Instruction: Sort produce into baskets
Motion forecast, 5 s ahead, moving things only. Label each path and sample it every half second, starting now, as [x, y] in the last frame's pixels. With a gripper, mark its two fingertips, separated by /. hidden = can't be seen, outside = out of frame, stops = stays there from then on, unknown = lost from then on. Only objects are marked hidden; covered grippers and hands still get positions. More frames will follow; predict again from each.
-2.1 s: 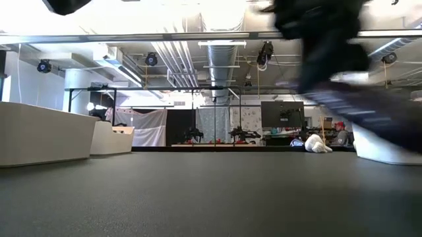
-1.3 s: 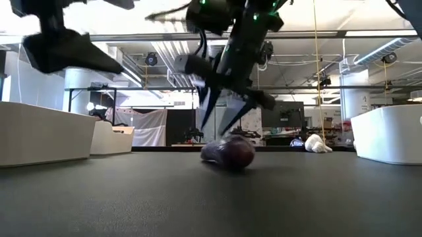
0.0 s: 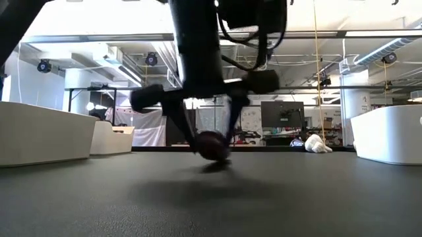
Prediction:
purple eggplant: [212, 145] [144, 89] [54, 91] hidden hidden hidden hidden hidden hidden hidden hidden
left gripper: [196, 151]/[226, 148] [128, 81]/[147, 80] [28, 90]/[45, 92] [18, 122]/[35, 116] [76, 70]/[88, 55] [171, 23]/[176, 0] [180, 25]/[187, 1] [183, 20]/[189, 1] [177, 7]/[181, 0] [163, 1]/[166, 0] outside
right gripper: outside [328, 13]/[337, 0] [293, 26]/[305, 12] [268, 38]/[280, 60] [316, 25]/[322, 51] outside outside outside [380, 54]/[390, 55] [386, 95]/[394, 95] [375, 119]/[387, 117]

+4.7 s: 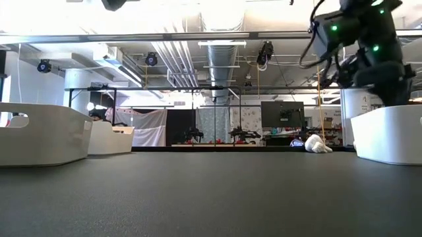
left gripper: [155, 0]/[158, 0] outside outside outside outside [139, 1]/[142, 0] [140, 1]/[142, 0] [140, 1]/[143, 0] [141, 0]/[144, 0] [140, 3]/[142, 0] [139, 6]/[141, 0]
right gripper: [389, 122]/[397, 122] [365, 117]/[381, 114] [345, 118]/[370, 113] [343, 134]/[371, 127] [341, 128]/[360, 123] [339, 122]/[349, 118] [338, 113]/[352, 110] [338, 103]/[358, 101] [338, 93]/[363, 91] [327, 109]/[353, 106] [313, 130]/[338, 127]

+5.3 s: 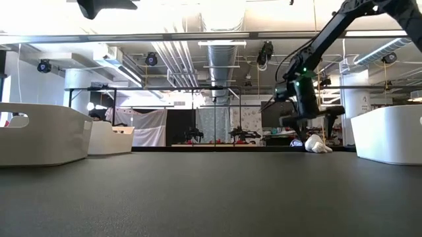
white garlic bulb: [316, 144] [314, 142] [325, 83] [394, 83] hidden hidden hidden hidden hidden hidden hidden
white garlic piece: [319, 148] [319, 148] [319, 148] [319, 148] [319, 148] [319, 148] [319, 148] [318, 145] [313, 131] hidden hidden
right gripper: [305, 143]/[329, 139] [305, 145]/[321, 141] [315, 85]/[334, 77] [378, 88]/[402, 78] [350, 103]/[374, 96] [323, 117]/[347, 114] [303, 133]/[325, 132] [309, 146]/[326, 145] [306, 133]/[319, 130] [332, 127]/[343, 124] [376, 126]/[388, 124]

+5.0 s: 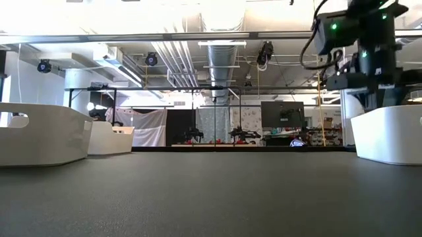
left gripper: outside outside outside outside outside outside outside outside [245, 149]/[262, 143] [223, 92]/[238, 78] [175, 37]/[184, 13]
right gripper: [376, 126]/[388, 124] [342, 94]/[360, 96] [337, 25]/[344, 45] [336, 30]/[342, 47] [333, 31]/[341, 48] [331, 30]/[341, 47] [330, 31]/[338, 47] [337, 32]/[340, 61] [345, 33]/[344, 79] [305, 45]/[298, 90] [251, 124]/[249, 141]

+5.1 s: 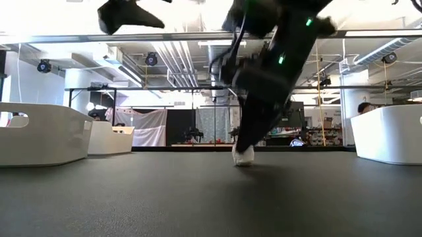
white garlic piece: [243, 154] [268, 112] [294, 69] [364, 86] hidden hidden hidden hidden hidden hidden hidden
left gripper: [165, 26]/[171, 1] outside outside outside outside outside [100, 2]/[84, 1] [106, 14]/[92, 4] [112, 26]/[100, 7] [114, 36]/[103, 14] [113, 46]/[103, 24]
right gripper: [240, 144]/[239, 153] [266, 106]/[268, 113] [292, 68]/[296, 73] [357, 90]/[368, 86] [380, 125]/[398, 121] [360, 105]/[371, 106] [336, 75]/[340, 77] [326, 51]/[333, 45] [315, 26]/[326, 13] [319, 15]/[335, 0] [332, 14]/[354, 0]

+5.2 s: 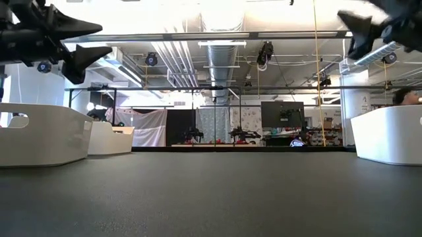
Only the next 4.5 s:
left gripper: [113, 49]/[103, 28] [113, 61]/[102, 43] [114, 69]/[102, 55] [115, 76]/[104, 62] stops
right gripper: [338, 13]/[361, 0] [330, 55]/[346, 41] [327, 72]/[340, 57] stops

